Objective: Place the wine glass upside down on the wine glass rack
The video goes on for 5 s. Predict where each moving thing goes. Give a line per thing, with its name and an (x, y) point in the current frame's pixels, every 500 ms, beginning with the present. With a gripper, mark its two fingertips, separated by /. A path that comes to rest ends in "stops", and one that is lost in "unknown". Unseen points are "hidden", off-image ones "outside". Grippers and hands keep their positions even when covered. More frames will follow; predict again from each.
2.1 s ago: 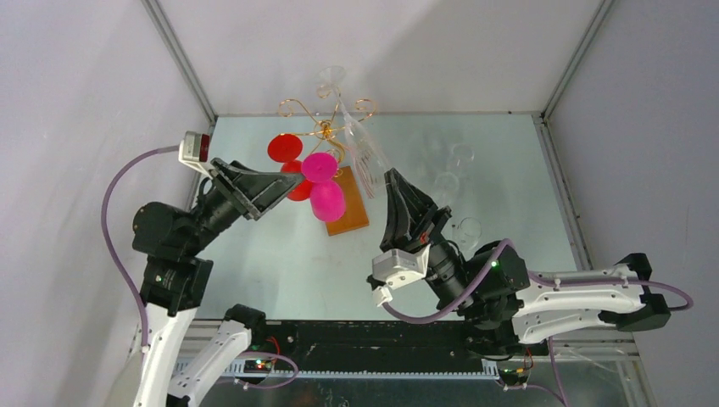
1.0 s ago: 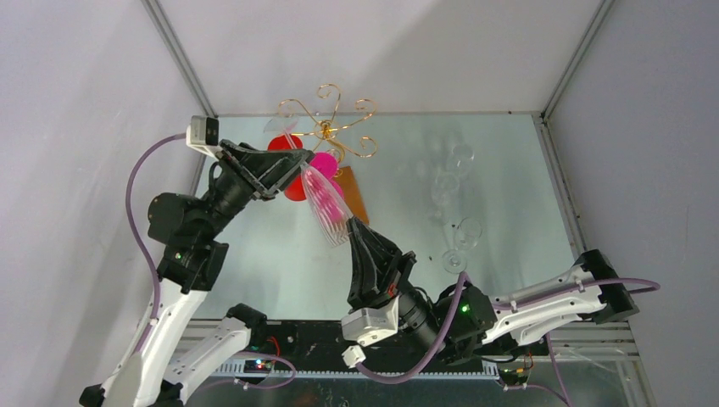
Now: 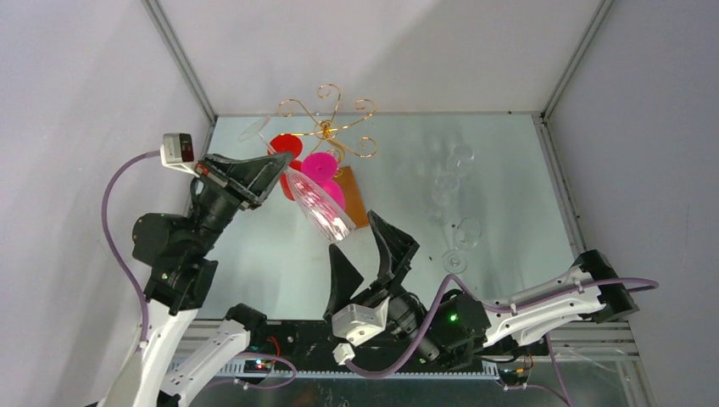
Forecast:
clear ribbed champagne flute: (308, 192) (292, 186) (262, 201) (279, 221) (296, 241) (312, 254) (318, 256) stops
robot's left gripper: (292, 151)/(291, 151) (270, 147)/(270, 147) (252, 167)/(253, 167) (267, 197)/(268, 197) (313, 238)/(314, 238) (324, 261)/(324, 262) (325, 267)/(325, 268) (325, 260)/(325, 261) stops
robot's right gripper: (331, 243)/(367, 213) (342, 261)/(375, 229) (367, 271)/(402, 235) (374, 271)/(407, 242) (395, 263)/(422, 244) (377, 269)/(399, 255) (356, 264)/(370, 256) (329, 268)/(337, 264) (327, 267)/(335, 265) (325, 262)/(332, 262) (323, 261)/(323, 261)

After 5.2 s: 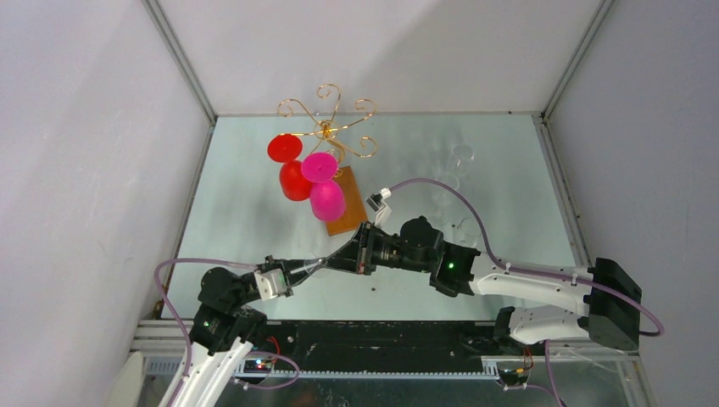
clear ribbed champagne flute: (320, 254) (327, 255) (352, 251) (370, 247) (379, 243) (388, 228) (398, 214) (405, 200) (408, 191) (407, 185) (399, 176)
robot's left gripper: (326, 260)/(326, 261) (316, 237)/(331, 273) (310, 232)/(329, 265) (287, 222)/(315, 243) (260, 222)/(293, 226) (253, 227)/(286, 227) stops
robot's right gripper: (322, 262)/(322, 262) (330, 263)/(330, 263) (355, 262)/(355, 262) (376, 256)/(376, 256) (381, 253)/(381, 253) (390, 242)/(390, 242) (395, 213)/(395, 213) (401, 188)/(401, 188) (403, 174)/(403, 174) (402, 166)/(402, 166) (397, 153)/(397, 153)

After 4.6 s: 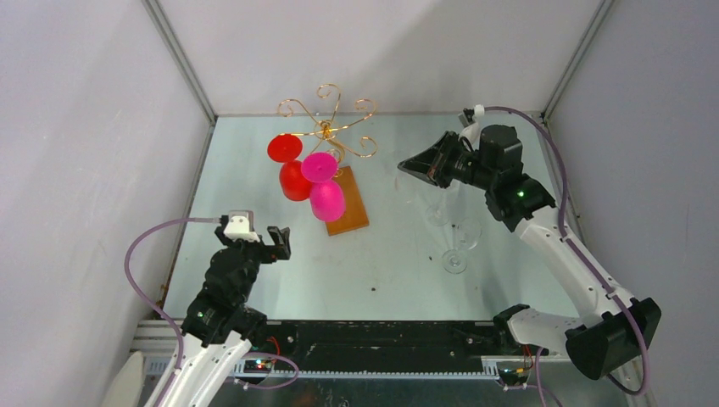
clear ribbed champagne flute: (406, 183) (397, 173) (390, 161) (379, 148) (367, 154) (363, 162) (367, 166) (372, 166) stops
robot's right gripper: (401, 165)/(401, 165) (395, 152)/(395, 152) (389, 137)/(389, 137) (377, 122)/(377, 122) (362, 131)/(362, 131) (356, 139)/(356, 139) (360, 146)/(360, 146) (370, 148)/(370, 148) (376, 145)/(376, 145) stops

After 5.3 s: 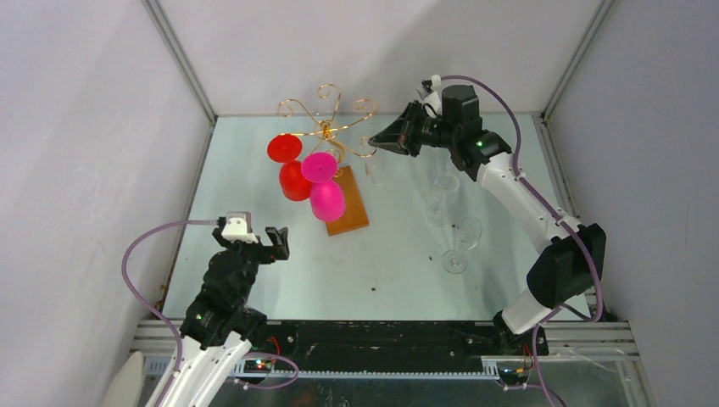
robot's right gripper: (370, 141)/(370, 141) (371, 138)/(372, 139) (373, 139)/(376, 141) (377, 143)/(381, 145) (377, 141)/(383, 145) (398, 144)/(407, 151) (428, 166)/(439, 171) (455, 200)/(470, 206) (471, 209)/(492, 219) (475, 213)/(500, 226) (475, 218)/(498, 231)

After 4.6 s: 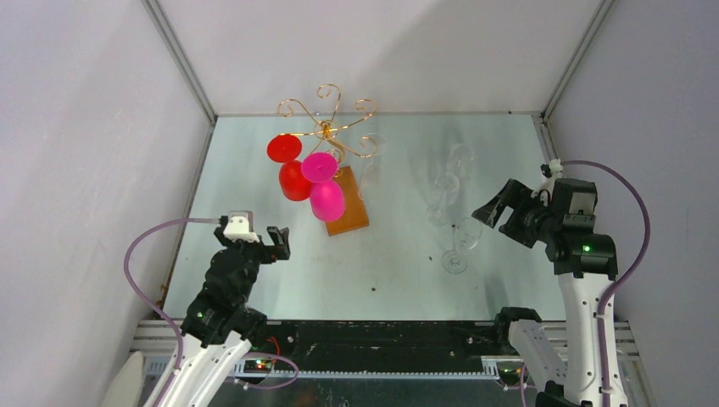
clear wine glass with label: (462, 243) (462, 243) (462, 243) (462, 243) (461, 241) (459, 241) (459, 240) (456, 238) (451, 233) (451, 219) (462, 209)
robot's right gripper: (475, 213)/(500, 226) (475, 221)/(497, 233) (475, 219)/(492, 224) (475, 220)/(488, 222) (473, 225)/(483, 226) (473, 233)/(479, 233) (470, 229)/(482, 229) (471, 225)/(477, 224) (472, 225)/(474, 225) (479, 214)/(482, 213) (491, 207)/(493, 206)

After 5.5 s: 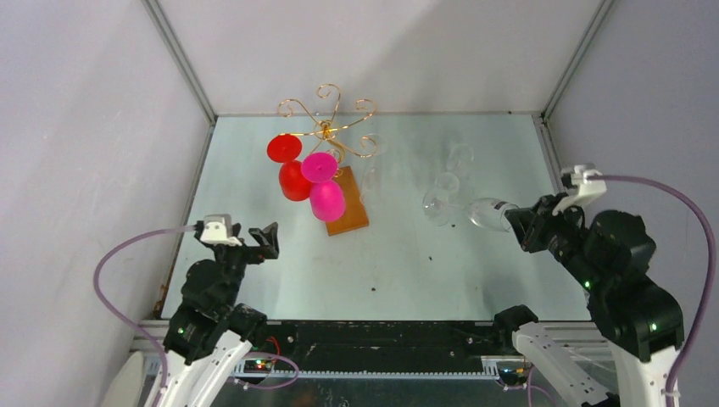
clear wine glass with label: (477, 211) (491, 208) (491, 190) (492, 172) (491, 160) (494, 161) (499, 173) (503, 178) (507, 181) (508, 179) (503, 173)
robot's left gripper: (240, 223)/(275, 222) (236, 219)/(269, 225) (266, 210)/(289, 223) (299, 197)/(308, 209) (362, 196)/(370, 206) (438, 191)/(452, 186) (477, 178)/(482, 163) (503, 173)/(503, 155) (508, 167)/(507, 156) (512, 155)/(512, 149) (509, 145)/(509, 142)
robot's right gripper: (508, 208)/(510, 208) (525, 205)/(527, 205) (524, 192)/(525, 191) (524, 172)/(526, 171) (518, 149)/(520, 148) (522, 151)/(524, 150) (537, 165)/(539, 165) (540, 172)/(542, 172) (543, 182)/(544, 181) (546, 196)/(548, 195) (528, 209)/(545, 199)

